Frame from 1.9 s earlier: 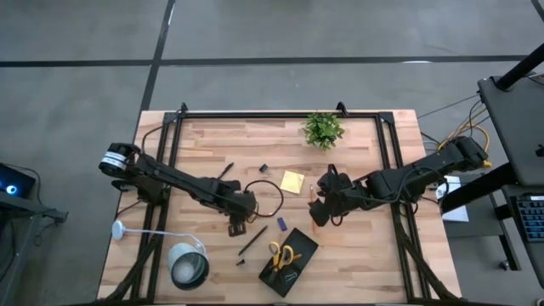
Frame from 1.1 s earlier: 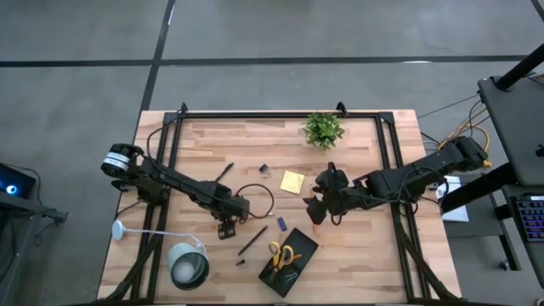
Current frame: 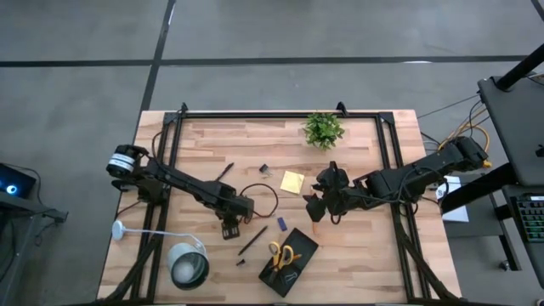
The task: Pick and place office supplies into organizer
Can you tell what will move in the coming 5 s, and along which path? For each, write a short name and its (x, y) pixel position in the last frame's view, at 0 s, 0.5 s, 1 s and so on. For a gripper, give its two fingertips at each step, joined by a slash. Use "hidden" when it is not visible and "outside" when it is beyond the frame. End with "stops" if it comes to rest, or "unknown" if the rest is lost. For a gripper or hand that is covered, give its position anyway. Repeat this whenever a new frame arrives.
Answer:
robot's left gripper: (230, 220)/(231, 227) (243, 214)/(243, 221) (255, 221)/(256, 227) (250, 203)/(252, 209) (250, 213)/(251, 219) (246, 217)/(247, 223) (246, 217)/(248, 223) (246, 219)/(247, 225) (246, 220)/(246, 221) (248, 219)/(248, 219) (249, 216)/(250, 216)
robot's right gripper: (303, 196)/(311, 188) (303, 195)/(311, 186) (303, 196)/(312, 187) (301, 204)/(309, 196) (297, 220)/(305, 211) (293, 222)/(300, 213) stops

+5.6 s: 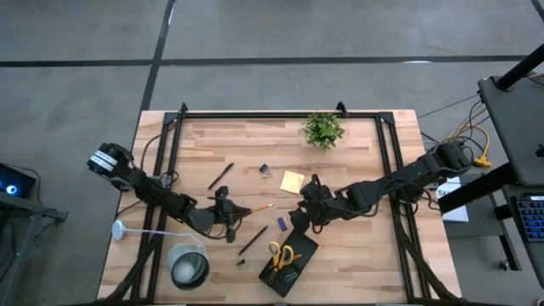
orange pencil: (252, 211) (250, 200) (251, 192) (253, 192) (255, 192) (266, 205) (315, 271) (329, 283) stops
robot's left gripper: (251, 212)/(251, 212) (251, 201)/(251, 201) (249, 193)/(249, 194) (252, 192)/(252, 192) (253, 194)/(253, 194) (253, 194)/(253, 195) (253, 194)/(253, 194) (251, 194)/(251, 194) (251, 193)/(252, 196) stops
robot's right gripper: (288, 212)/(296, 204) (276, 205)/(284, 199) (270, 192)/(276, 189) (264, 191)/(271, 190) (254, 189)/(260, 187) (256, 188)/(258, 187) (259, 185)/(259, 185) (297, 185)/(297, 185) (318, 237)/(323, 234) (331, 283)/(337, 278) (321, 276)/(328, 270)

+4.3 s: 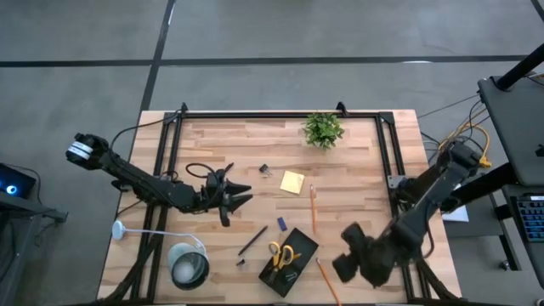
robot's right gripper: (334, 268)/(340, 264) (321, 278)/(327, 273) (321, 282)/(328, 277) (320, 280)/(327, 274) (312, 282)/(317, 276) (319, 287)/(324, 282) (315, 288)/(320, 283) (317, 285)/(318, 284) (316, 285)/(319, 282) (318, 282)/(323, 279) (322, 276)/(326, 274)

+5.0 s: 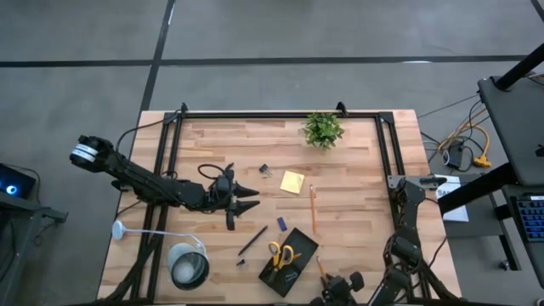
orange pencil: (326, 283) (326, 282) (326, 280) (326, 279) (325, 275) (320, 260) (312, 233) (305, 222) (298, 216) (295, 215) (294, 216)
robot's left gripper: (259, 194)/(260, 202) (260, 193)/(260, 201) (260, 193)/(260, 201) (259, 193)/(260, 201) (259, 193)/(260, 201) (260, 193)/(260, 200) (259, 192)/(257, 197) (265, 190)/(263, 195) (278, 199)/(275, 205) (286, 199)/(283, 205) (288, 197)/(286, 201)
robot's right gripper: (322, 276)/(326, 274) (323, 275)/(324, 275) (324, 271)/(324, 271) (321, 271)/(322, 271) (323, 271)/(323, 271) (317, 254)/(317, 254) (310, 227)/(310, 226) (295, 210)/(295, 210) (292, 207)/(292, 207) stops

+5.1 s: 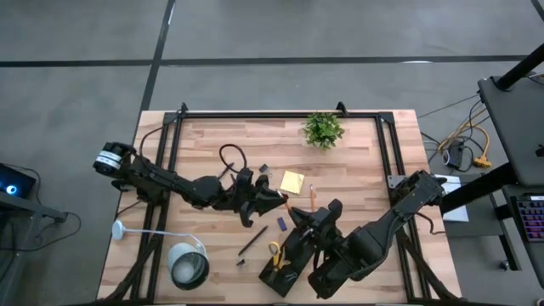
orange pencil: (293, 216) (292, 215) (293, 216) (269, 230) (266, 260) (268, 271) (269, 273) (270, 273) stops
robot's left gripper: (287, 198)/(286, 200) (287, 196)/(286, 197) (288, 201)/(288, 201) (263, 214)/(262, 214) (257, 249)/(256, 249) (267, 265)/(267, 266) (270, 268)/(270, 268) (272, 264)/(269, 271) (272, 226)/(269, 240) (259, 183)/(259, 195) (241, 169)/(239, 183)
robot's right gripper: (289, 208)/(290, 208) (288, 211)/(291, 209) (306, 229)/(311, 222) (332, 227)/(336, 219) (333, 223)/(336, 217) (332, 224)/(335, 219) (331, 225)/(335, 220) (331, 224)/(334, 219) (328, 223)/(332, 218) (319, 209)/(323, 204) (323, 211)/(328, 210)

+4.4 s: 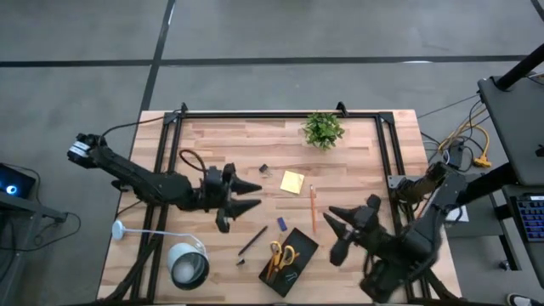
orange pencil: (313, 209) (313, 209) (313, 209) (313, 209) (313, 209) (313, 209) (314, 208) (317, 207) (319, 207) (318, 194) (314, 178)
robot's left gripper: (262, 188)/(261, 200) (245, 172)/(243, 185) (236, 161)/(234, 174) (234, 160)/(233, 173) (229, 159)/(228, 172) (228, 158)/(226, 171) (228, 158)/(226, 171) (228, 158)/(226, 171) (229, 159)/(227, 172) (230, 161)/(229, 174) (232, 164)/(231, 177)
robot's right gripper: (322, 212)/(326, 207) (325, 208)/(330, 207) (309, 206)/(313, 206) (308, 199)/(312, 199) (307, 194)/(312, 194) (308, 189)/(313, 188) (309, 189)/(314, 189) (311, 190)/(311, 190) (314, 184)/(314, 184) (311, 168)/(311, 168) (305, 148)/(305, 148)

